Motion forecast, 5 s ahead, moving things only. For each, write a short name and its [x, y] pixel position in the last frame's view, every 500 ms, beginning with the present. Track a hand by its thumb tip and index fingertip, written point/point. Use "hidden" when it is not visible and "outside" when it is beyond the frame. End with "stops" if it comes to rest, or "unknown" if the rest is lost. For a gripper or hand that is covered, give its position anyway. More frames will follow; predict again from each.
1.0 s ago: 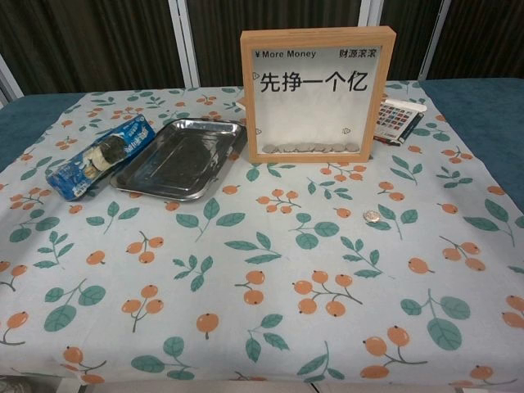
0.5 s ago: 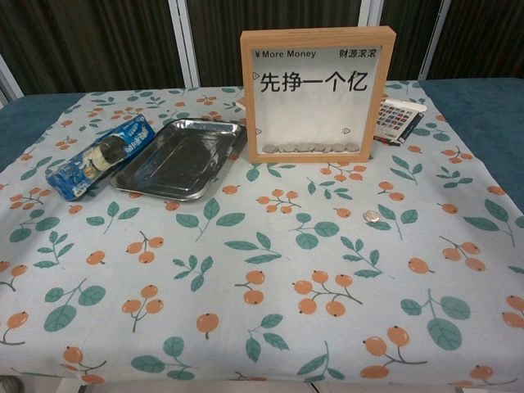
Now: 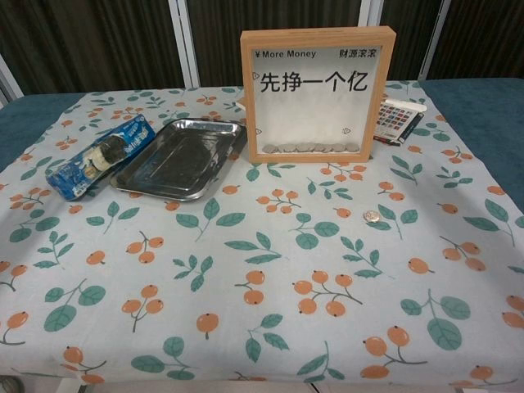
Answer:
right robot hand: outside [463, 210]/[421, 123] [425, 223]/[400, 172] [395, 225]/[379, 194] [385, 228]/[372, 205] [382, 225]/[369, 210] [380, 223]/[369, 215] [377, 221]/[368, 215] [373, 222]/[370, 216] [367, 223]/[359, 210] [366, 221]/[364, 212]

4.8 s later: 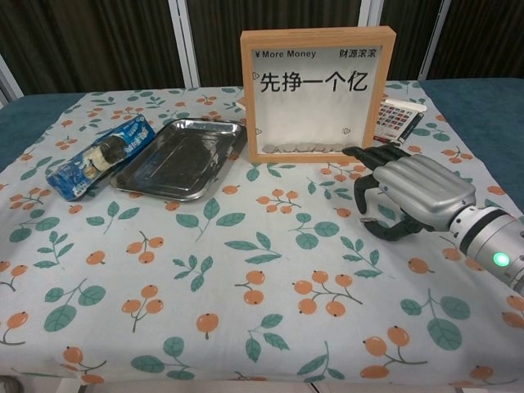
small silver coin: [368, 219] [368, 216] [371, 191] [376, 156] hidden hidden [323, 16] [320, 20] [318, 37] [318, 99] [314, 146]
right robot hand: [366, 223]/[363, 212] [366, 220]/[366, 212] [370, 195]/[371, 188] [375, 160]/[376, 153] outside outside [323, 15]/[327, 20] [319, 18]/[325, 22] [317, 22]/[324, 25] [319, 23]/[326, 28] outside

